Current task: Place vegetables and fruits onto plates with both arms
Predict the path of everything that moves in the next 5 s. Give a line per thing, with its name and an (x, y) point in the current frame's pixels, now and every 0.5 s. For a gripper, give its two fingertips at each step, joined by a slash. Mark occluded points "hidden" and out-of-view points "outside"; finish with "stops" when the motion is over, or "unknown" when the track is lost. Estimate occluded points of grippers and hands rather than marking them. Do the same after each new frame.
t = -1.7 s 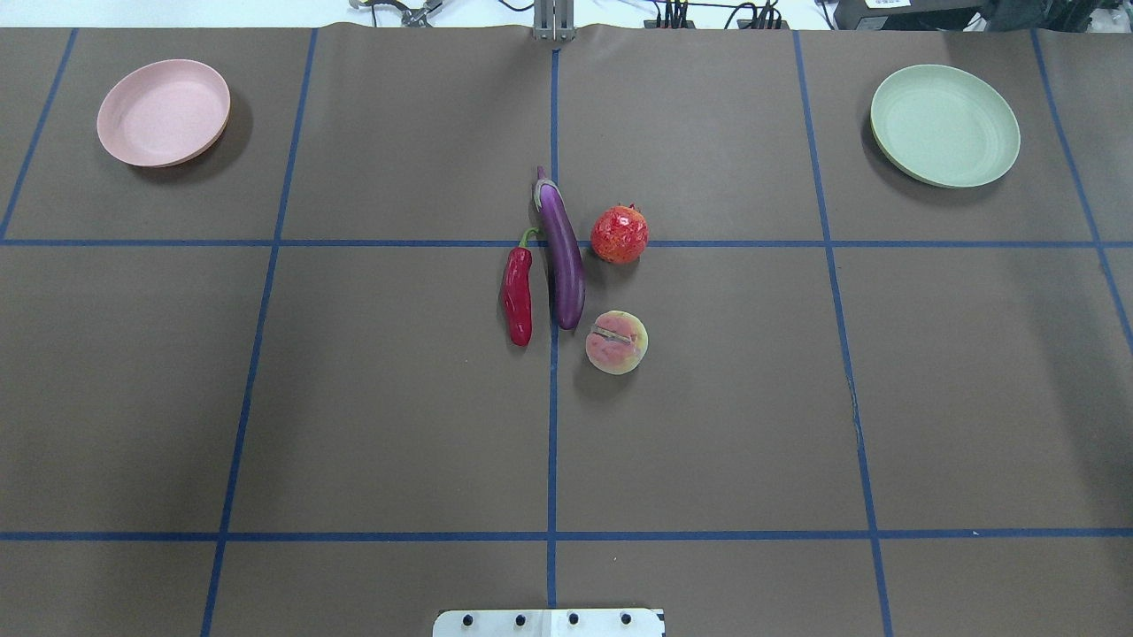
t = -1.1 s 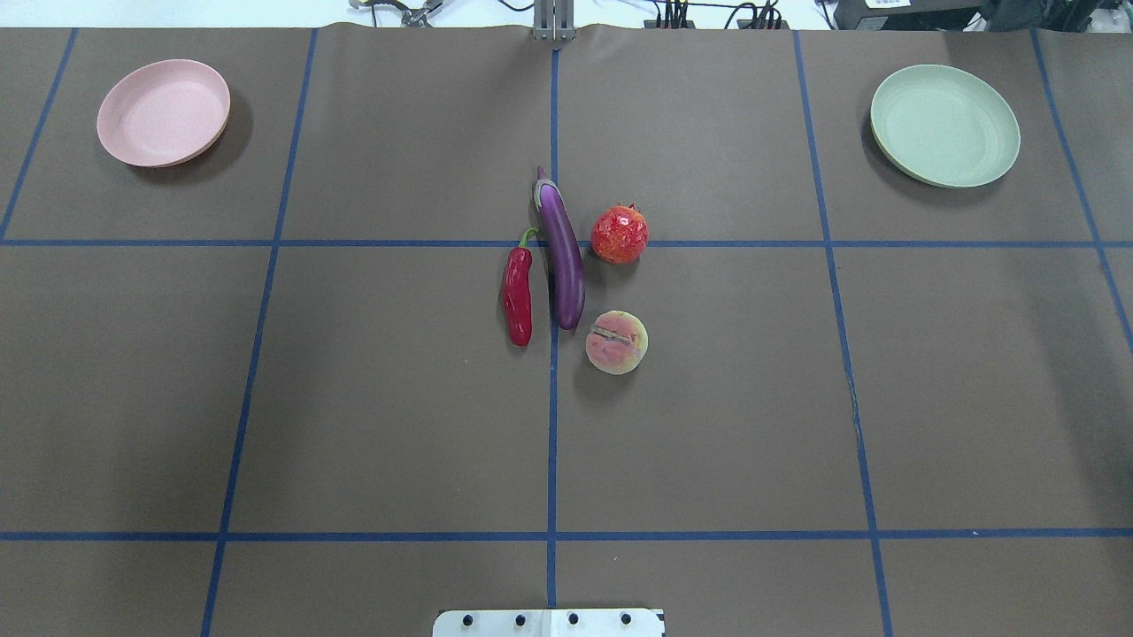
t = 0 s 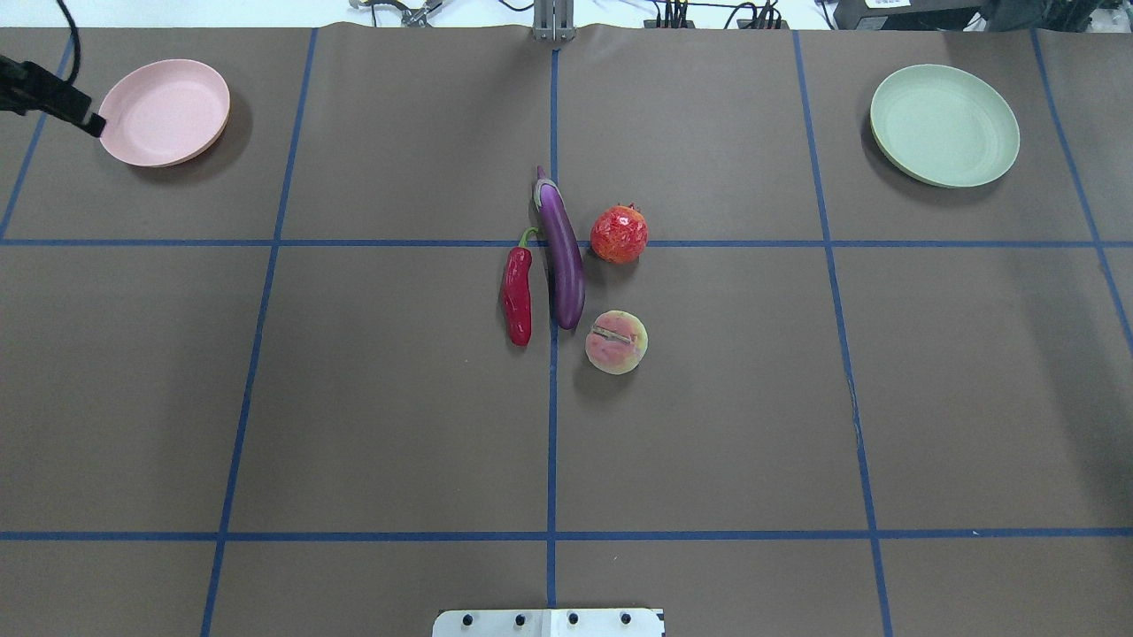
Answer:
red chili pepper: (519, 292) (519, 292) (519, 292) (519, 292) (519, 292) (519, 292) (513, 286) (457, 230) (401, 174) (303, 110) (185, 73)
robot's left gripper: (31, 112)/(99, 134) (276, 146)/(344, 151) (451, 189)/(519, 183) (480, 223)/(542, 217) (486, 252)/(547, 248) (492, 269)/(544, 267) (500, 280)/(540, 278) (495, 248)/(515, 247) (401, 165)/(423, 164) (293, 92)/(317, 90) (173, 58)/(197, 58)
robot's right gripper: outside outside outside outside outside outside outside outside (1004, 114)/(1067, 130) (821, 136)/(892, 151) (687, 211)/(758, 224)

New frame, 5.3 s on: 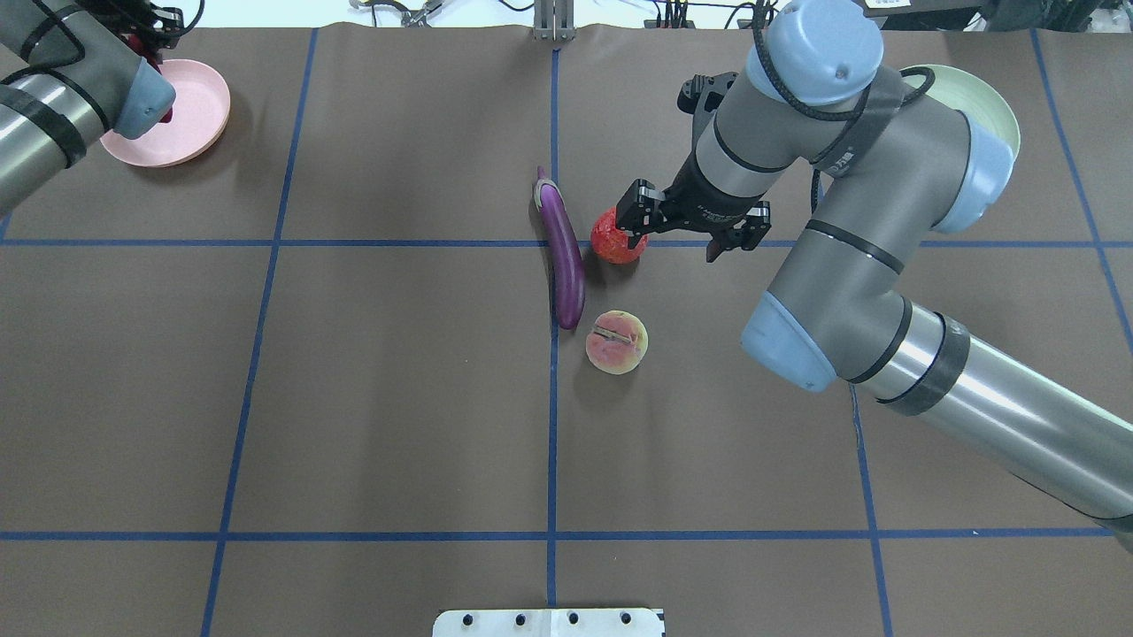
red chili pepper: (154, 76) (132, 83) (133, 96) (136, 107) hidden hidden hidden (136, 110) stops
pink-yellow peach: (616, 341) (616, 341) (616, 341) (616, 341) (624, 321) (635, 292) (659, 256) (800, 168) (915, 118) (957, 96) (956, 102)
robot's left gripper: (135, 59)/(159, 60) (113, 65)/(137, 67) (117, 73)/(141, 75) (95, 67)/(152, 72) (85, 61)/(156, 68) (88, 57)/(159, 65) (156, 43)/(224, 49) (297, 82)/(364, 80) (431, 182)/(500, 175) (484, 264)/(553, 259) (512, 301)/(579, 296)
robot's right gripper: (636, 244)/(707, 255) (611, 269)/(681, 279) (601, 293)/(669, 300) (585, 320)/(652, 326) (585, 342)/(650, 347) (594, 335)/(649, 339) (632, 249)/(691, 258) (765, 169)/(827, 172) (891, 122)/(955, 114) (935, 99)/(993, 89) (946, 86)/(1002, 72)

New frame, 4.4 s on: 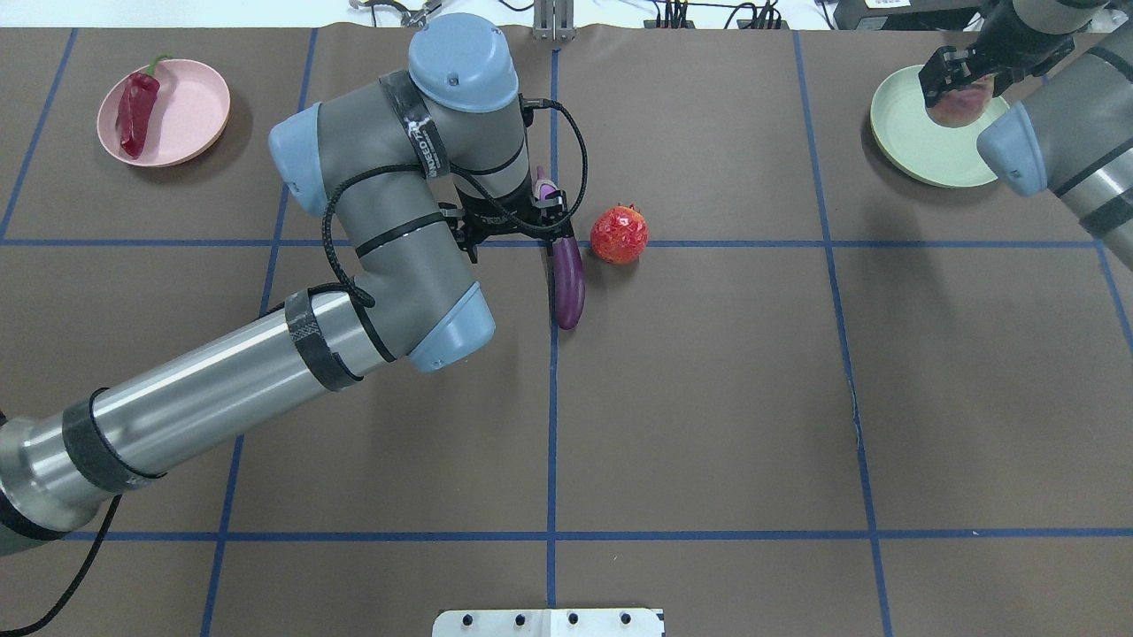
purple eggplant: (563, 251) (563, 251) (563, 251) (563, 251) (563, 251) (563, 251) (560, 246) (527, 193) (494, 140) (370, 66) (246, 13)
pink-yellow peach: (958, 96) (956, 101) (954, 106) (952, 112) (946, 125) (929, 110) (937, 106) (940, 105) (943, 104) hidden (945, 103)
robot's left gripper: (479, 256)/(548, 250) (509, 297)/(576, 293) (524, 305)/(590, 300) (526, 303)/(591, 297) (530, 291)/(592, 286) (538, 290)/(593, 285) (547, 289)/(594, 285) (553, 272)/(579, 269) (493, 192)/(521, 186) (367, 88)/(394, 80) (238, 28)/(267, 24)
robot's right gripper: (929, 101)/(988, 91) (946, 85)/(1003, 72) (941, 103)/(995, 89) (937, 112)/(997, 95) (938, 103)/(1001, 85) (942, 84)/(1005, 69) (943, 69)/(1007, 57) (938, 57)/(1002, 48) (884, 57)/(951, 57) (752, 111)/(818, 120) (655, 159)/(720, 171)

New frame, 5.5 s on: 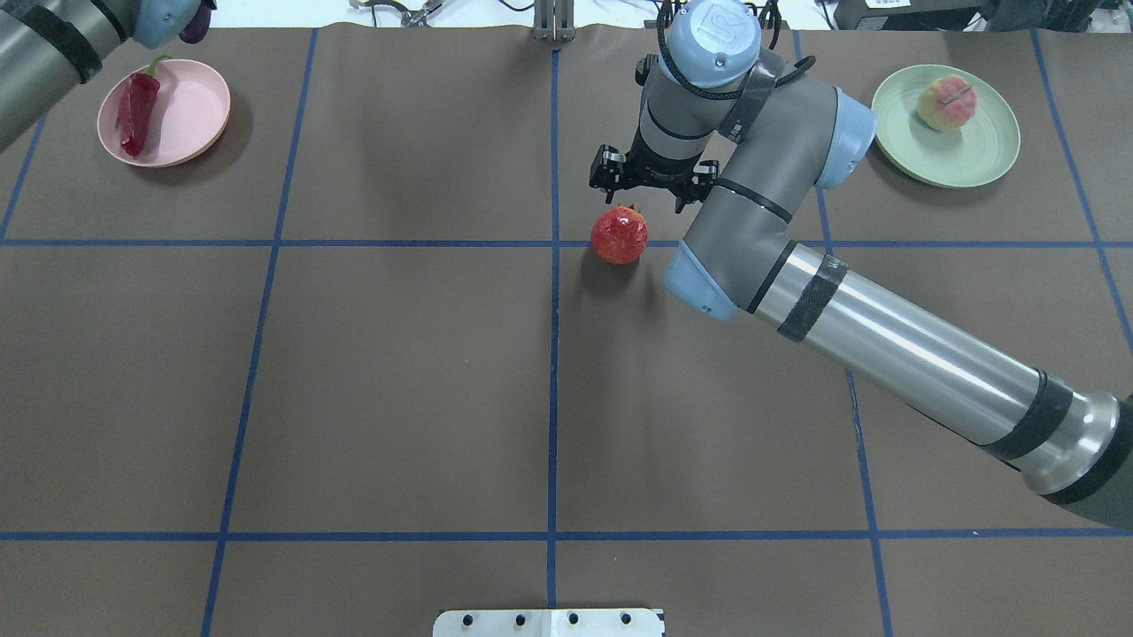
purple eggplant: (189, 4) (178, 4) (173, 5) (173, 9) hidden (173, 62) (176, 75) stops
red pomegranate: (620, 234) (620, 234) (624, 235) (624, 221) (635, 159) (663, 113) (692, 77) (782, 35) (885, 33) (925, 70) (924, 108)
robot's left gripper: (181, 8)/(212, 6) (169, 5)/(199, 3) (164, 11)/(194, 9) (167, 22)/(197, 20) (177, 63)/(206, 64) (155, 90)/(184, 94) (149, 93)/(186, 100) (140, 64)/(208, 80) (154, 49)/(226, 63) (166, 45)/(240, 55) (170, 45)/(244, 55)
robot's right gripper: (611, 198)/(675, 206) (599, 223)/(660, 231) (598, 233)/(657, 240) (601, 220)/(648, 227) (610, 156)/(659, 167) (638, 107)/(688, 119) (665, 73)/(716, 85) (759, 35)/(811, 37) (872, 36)/(925, 25) (911, 79)/(961, 66) (899, 117)/(947, 104)

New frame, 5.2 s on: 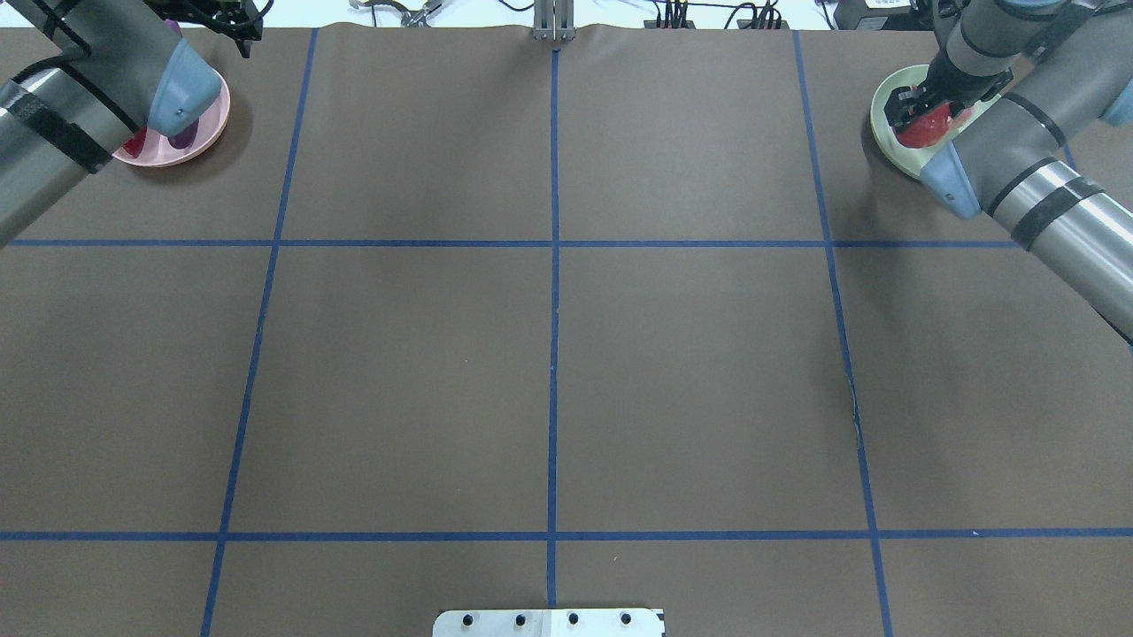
robot's left gripper: (171, 44)/(245, 54) (174, 44)/(248, 53) (178, 46)/(252, 55) (164, 56)/(238, 67) (40, 127)/(114, 148) outside/(33, 184) outside outside outside outside outside
robot's right gripper: (899, 128)/(947, 115) (894, 143)/(950, 127) (924, 116)/(988, 98) (1039, 69)/(1109, 52) outside outside outside outside outside outside outside

